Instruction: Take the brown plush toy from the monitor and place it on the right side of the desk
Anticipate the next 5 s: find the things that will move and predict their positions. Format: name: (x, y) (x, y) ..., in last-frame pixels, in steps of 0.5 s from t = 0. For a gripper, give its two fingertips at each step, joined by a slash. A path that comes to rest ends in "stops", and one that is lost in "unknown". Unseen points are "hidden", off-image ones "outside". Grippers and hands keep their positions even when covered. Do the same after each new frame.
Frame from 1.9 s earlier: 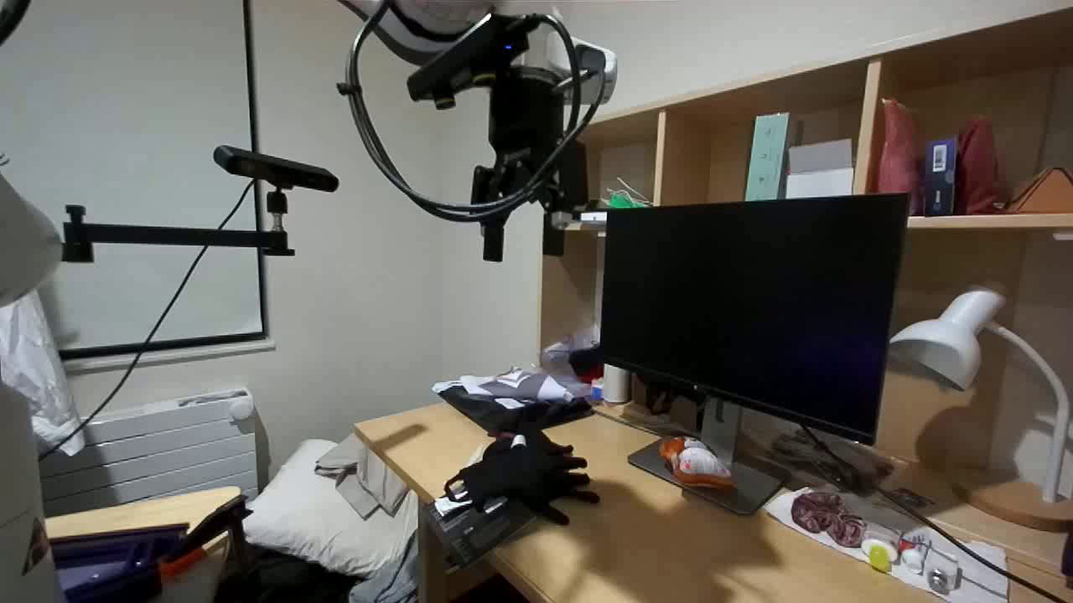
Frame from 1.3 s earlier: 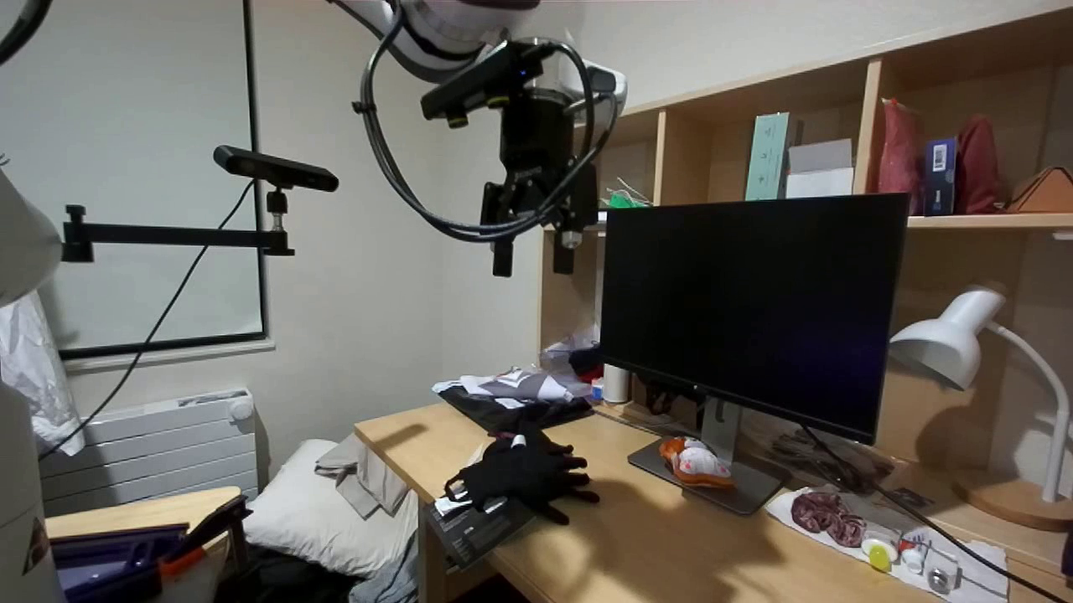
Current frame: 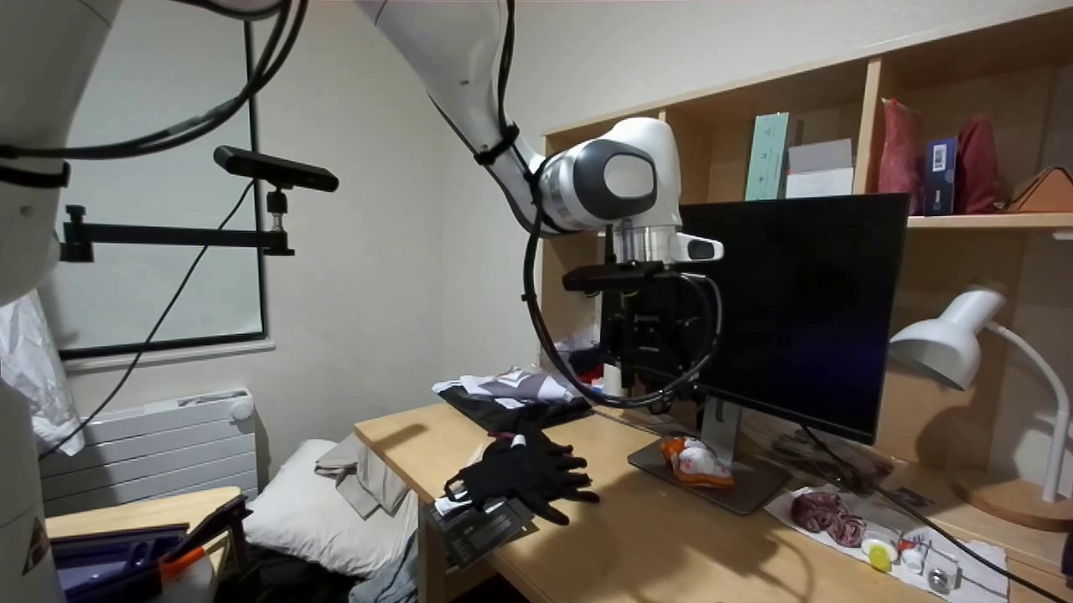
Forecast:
gripper: (684, 399)/(632, 388) (701, 389)/(650, 380) (701, 408)/(652, 401) (711, 449)/(662, 437) (724, 473)/(675, 458) (726, 479)/(678, 464) (716, 500)/(687, 488) (713, 513)/(704, 509) (728, 497)/(695, 485) (728, 503)/(688, 488) (729, 503)/(687, 487)

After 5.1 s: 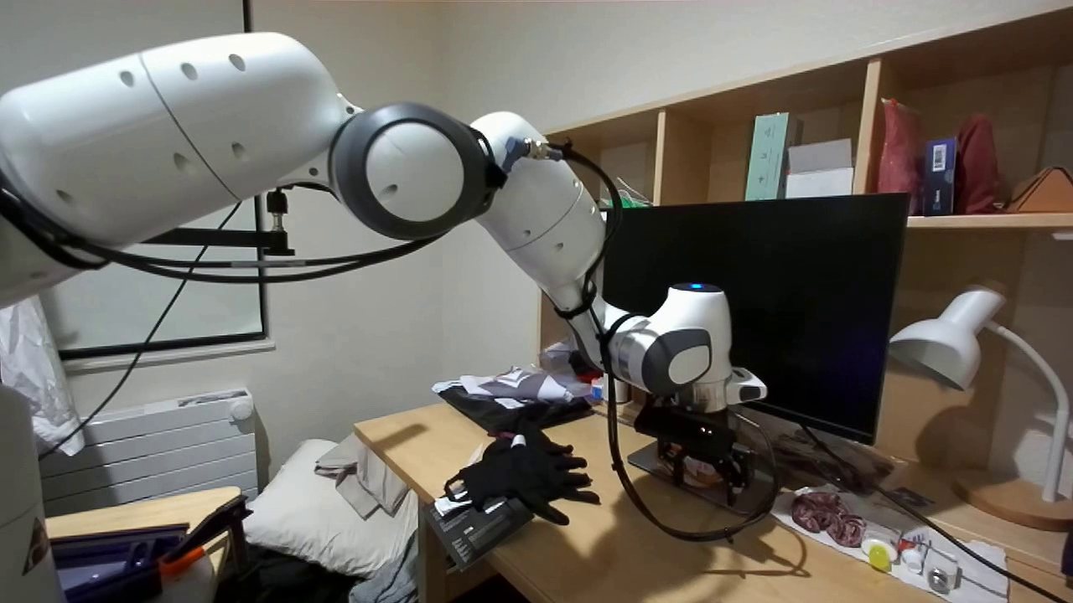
gripper: (730, 502)/(682, 484) (709, 491)/(661, 471) (718, 469)/(674, 448) (732, 467)/(688, 447) (698, 480)/(654, 461) (687, 495)/(663, 484) (718, 511)/(676, 492) (726, 502)/(678, 478) (727, 466)/(681, 444) (714, 435)/(671, 416) (701, 426)/(659, 412)

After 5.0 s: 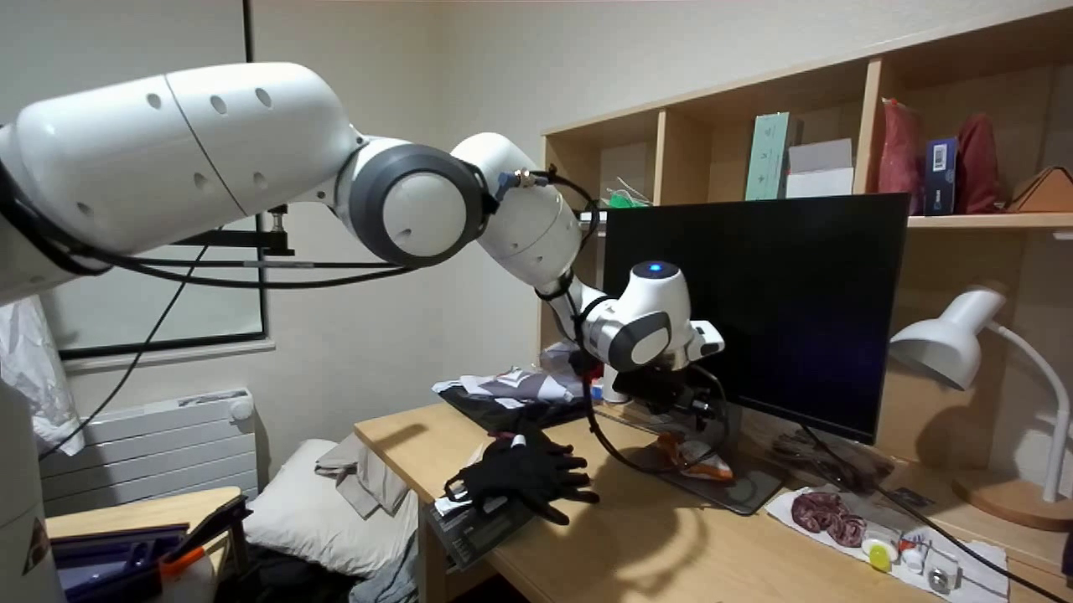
brown and white plush toy: (696, 457) (696, 458) (702, 464) (704, 468) (750, 484) (796, 499) (833, 525) (846, 578) (850, 598) stops
gripper: (701, 426)/(659, 412) (712, 451)/(667, 441) (713, 463)/(684, 458) (704, 463)/(695, 462) (728, 459)/(721, 459) (784, 477)/(776, 477) (864, 521)/(855, 518) outside/(886, 600) outside outside/(858, 589) (948, 592)/(872, 538)

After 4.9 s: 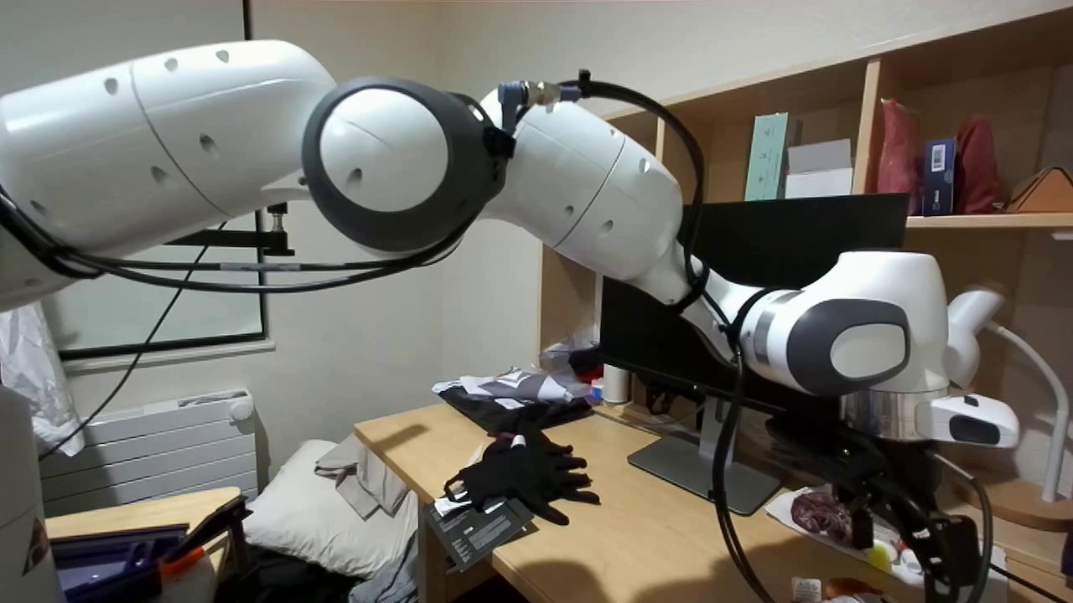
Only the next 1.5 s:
gripper: outside/(868, 554) (906, 548)/(827, 511) (755, 470)/(698, 456) (691, 420)/(640, 412)

